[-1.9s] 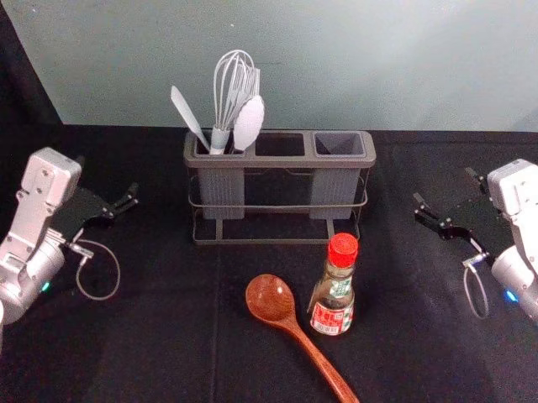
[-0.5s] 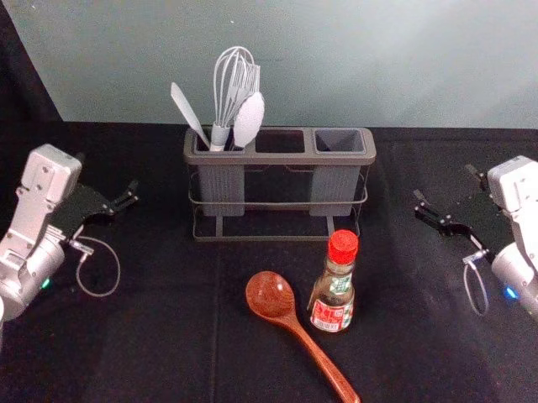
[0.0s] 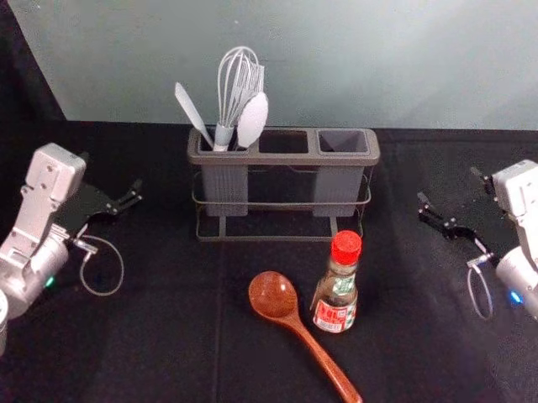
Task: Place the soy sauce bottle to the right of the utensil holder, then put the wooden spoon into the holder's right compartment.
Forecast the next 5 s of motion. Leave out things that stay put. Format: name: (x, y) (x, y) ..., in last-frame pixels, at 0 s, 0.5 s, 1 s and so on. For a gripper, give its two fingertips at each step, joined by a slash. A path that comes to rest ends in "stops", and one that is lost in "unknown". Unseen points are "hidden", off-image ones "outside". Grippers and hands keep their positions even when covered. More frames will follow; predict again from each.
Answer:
soy sauce bottle with red cap: (335, 286) (335, 286) (335, 286) (335, 286) (335, 286) (335, 286) (335, 286) (335, 286) (345, 280) (357, 272) (393, 254)
robot's right gripper: (421, 207)/(469, 182) (417, 227)/(465, 198) (408, 251)/(456, 218) (393, 276)/(443, 242) (365, 289)/(415, 253) (331, 282)/(380, 245) (310, 264)/(359, 230) (309, 261)/(353, 231) (320, 256)/(342, 241) (341, 243)/(360, 230) (391, 222)/(411, 212)

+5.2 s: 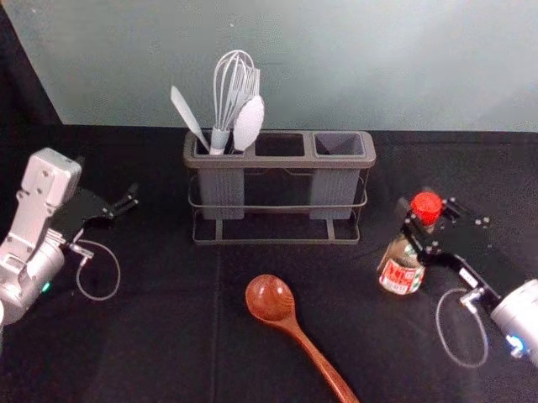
soy sauce bottle with red cap: (409, 246) (415, 224) (415, 208) (409, 200) (402, 191) (400, 189) stops
robot's right gripper: (405, 211)/(425, 202) (416, 186)/(435, 179) (409, 165)/(427, 158) (405, 157)/(422, 151) (398, 156)/(415, 150) (397, 156)/(415, 150) (398, 156)/(415, 150) (395, 153)/(427, 143) (402, 147)/(451, 131) (380, 186)/(431, 165) (334, 238)/(385, 209)

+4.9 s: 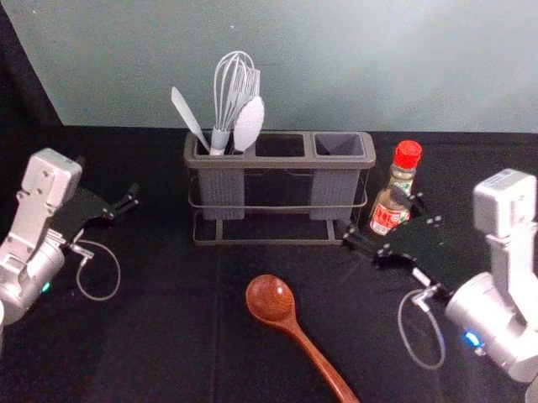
robot's right gripper: (343, 228)/(394, 200) (303, 272)/(352, 241) (276, 290)/(323, 257) (276, 291)/(323, 258) (272, 294)/(319, 260) (263, 305)/(309, 271) (253, 318)/(298, 284) (249, 325)/(293, 292) (250, 332)/(294, 298) (250, 330)/(294, 297) (247, 327)/(291, 294)

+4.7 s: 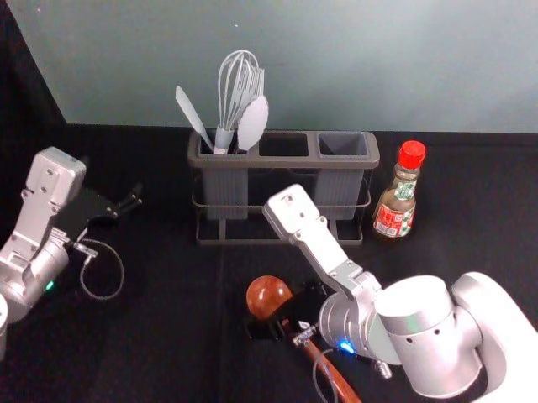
wooden spoon: (299, 336) (298, 334) (298, 332) (303, 327) (324, 317) (348, 291) (365, 277) (379, 265) (380, 266) (379, 261) (379, 231)
robot's right gripper: (249, 329)/(292, 296) (248, 326)/(291, 293) (252, 323)/(288, 295) (256, 315)/(293, 287) (276, 303)/(314, 273) (302, 272)/(345, 241) (326, 251)/(372, 221) (341, 241)/(389, 213) (342, 242)/(390, 213) (342, 242)/(389, 213) (340, 208)/(388, 179)

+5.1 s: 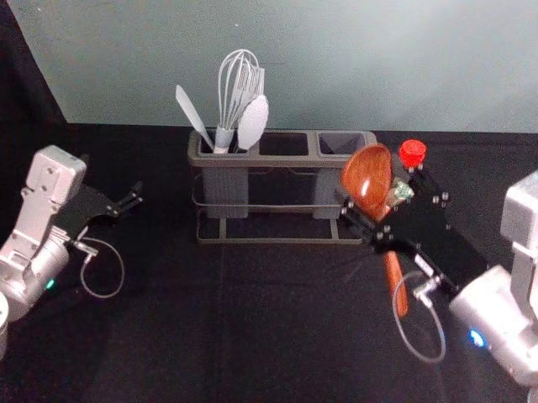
wooden spoon: (378, 220) (365, 154) (361, 105) (355, 60) (338, 40) (333, 57) (337, 85) (337, 107) (335, 125) (326, 139) (326, 139)
robot's right gripper: (338, 197)/(386, 168) (325, 133)/(373, 103) (323, 85)/(372, 57) (321, 36)/(370, 11) (304, 14)/outside (307, 23)/(354, 4) (314, 51)/(359, 34) (316, 77)/(359, 62) (314, 95)/(357, 79) (314, 95)/(366, 77) (341, 64)/(396, 46)

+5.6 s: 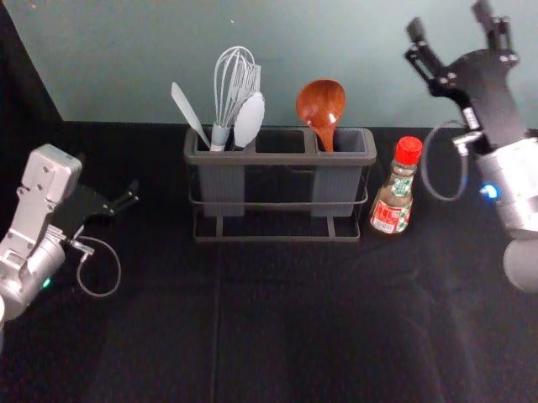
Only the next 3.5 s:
robot's right gripper: (417, 36)/(482, 15) (471, 58)/(536, 40) (469, 128)/(529, 111) (463, 170)/(518, 155) (454, 175)/(508, 160) (449, 176)/(502, 161) stops

